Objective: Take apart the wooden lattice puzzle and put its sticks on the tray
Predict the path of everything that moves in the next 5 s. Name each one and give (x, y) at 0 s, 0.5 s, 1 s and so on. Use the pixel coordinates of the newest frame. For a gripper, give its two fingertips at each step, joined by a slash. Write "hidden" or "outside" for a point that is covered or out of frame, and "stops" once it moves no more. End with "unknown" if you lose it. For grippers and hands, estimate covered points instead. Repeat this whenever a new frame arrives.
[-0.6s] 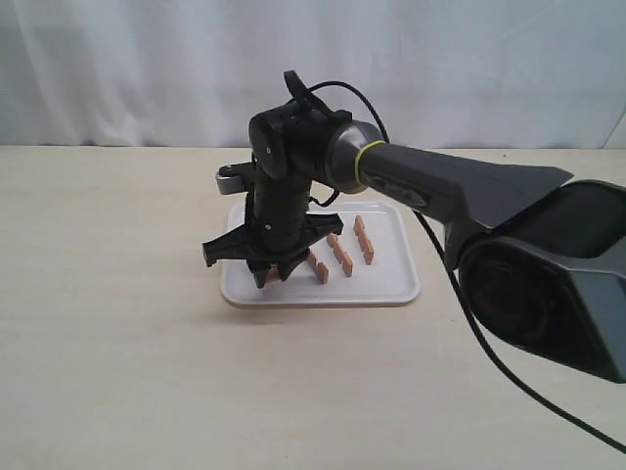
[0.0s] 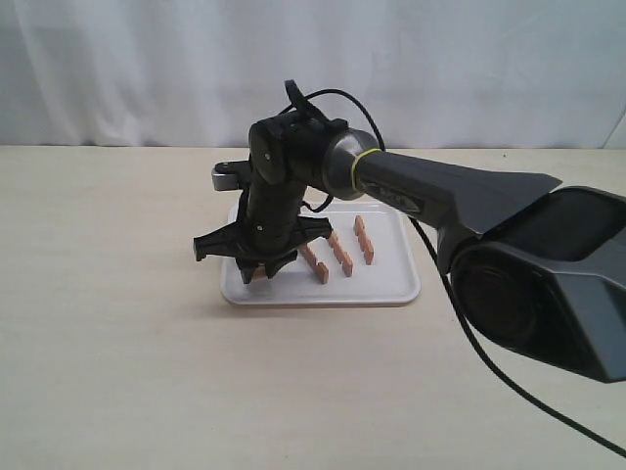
robot's right gripper: (244, 279)/(266, 275) (253, 276)/(275, 272) (247, 279)/(284, 272) (257, 264)/(261, 263) (296, 295)/(300, 293) (397, 362)/(400, 359) (457, 256)/(461, 253) (440, 211)/(445, 206) (445, 211)/(450, 206) (520, 300)/(524, 297) outside

